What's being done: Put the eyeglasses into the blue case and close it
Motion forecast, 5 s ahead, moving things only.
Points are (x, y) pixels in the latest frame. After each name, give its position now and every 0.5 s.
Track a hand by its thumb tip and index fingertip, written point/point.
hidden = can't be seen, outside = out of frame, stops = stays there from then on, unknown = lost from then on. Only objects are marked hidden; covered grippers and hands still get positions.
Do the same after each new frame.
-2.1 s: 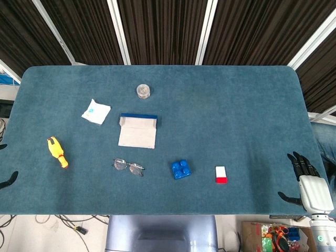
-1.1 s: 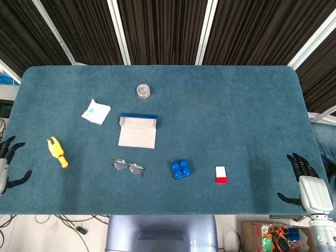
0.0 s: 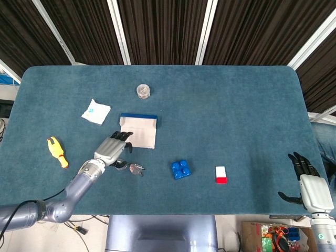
wire-rimmed eyeglasses: (129, 167) (129, 167) (129, 167) (129, 167) (128, 166) (128, 165) (131, 154) (134, 140) (134, 132) (134, 129) (135, 128)
left robot hand: (126, 162)/(131, 152) (129, 166)/(132, 160) (130, 166)/(132, 162) (130, 166)/(131, 164) (129, 165)/(130, 164) (129, 163)/(129, 162) (131, 154)/(132, 151) (135, 140)/(136, 138) (135, 132)/(136, 129) (134, 130)/(135, 127) (135, 129)/(136, 126)

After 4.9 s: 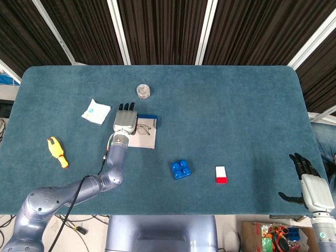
left robot hand: (135, 129)/(135, 126) (137, 128)/(137, 125) (138, 128)/(138, 125) (141, 129)/(140, 121) (143, 130)/(145, 115) (141, 143)/(145, 122) (137, 149)/(141, 126) (134, 149)/(138, 127) (134, 148)/(137, 126) (137, 148)/(140, 126) (137, 146)/(140, 124)

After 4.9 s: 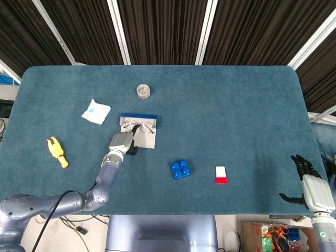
wire-rimmed eyeglasses: (139, 126) (139, 123) (141, 122) (142, 122) (142, 122) (142, 122) (142, 122) (142, 122) (144, 119) (145, 116) (145, 114)
blue glasses case: (138, 131) (138, 131) (138, 131) (139, 130) (139, 130) (139, 130) (139, 130) (139, 130) (140, 127) (142, 122) (143, 118)
left robot hand: (137, 147)/(140, 125) (138, 141)/(139, 121) (141, 140)/(143, 119) (142, 139)/(144, 119) (138, 142)/(141, 119) (129, 154)/(135, 124) (131, 150)/(139, 124) (133, 148)/(140, 124) (133, 142)/(140, 123) (134, 135)/(140, 118) (136, 129)/(140, 116)

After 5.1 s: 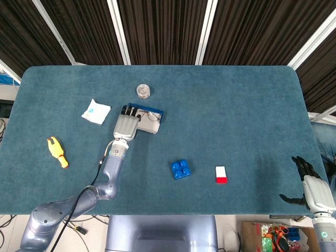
wire-rimmed eyeglasses: (145, 114) (145, 114) (145, 115) (143, 123) (138, 128) (141, 127) (146, 123) (148, 122) (149, 121) hidden hidden
blue glasses case: (143, 118) (143, 118) (143, 118) (141, 125) (137, 126) (140, 126) (146, 123) (147, 121) stops
left robot hand: (136, 129)/(140, 117) (135, 128)/(137, 120) (134, 128)/(135, 120) (131, 133)/(132, 128) (126, 129)/(127, 124) (131, 130)/(133, 122) (135, 126)/(138, 118) (138, 124)/(140, 116) (140, 122)/(144, 113) (142, 121)/(145, 111) (145, 122)/(149, 104)

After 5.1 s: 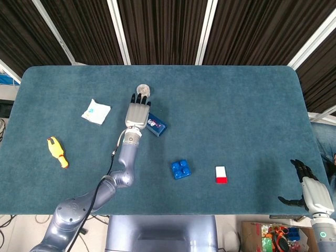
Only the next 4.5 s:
left robot hand: (145, 122)/(150, 102) (148, 122)/(157, 96) (146, 122)/(159, 98) (144, 129)/(160, 105) (147, 130)/(162, 109) (147, 130)/(161, 110) (146, 131)/(160, 110) (146, 131)/(160, 110) (134, 131)/(150, 104) (91, 144)/(100, 111)

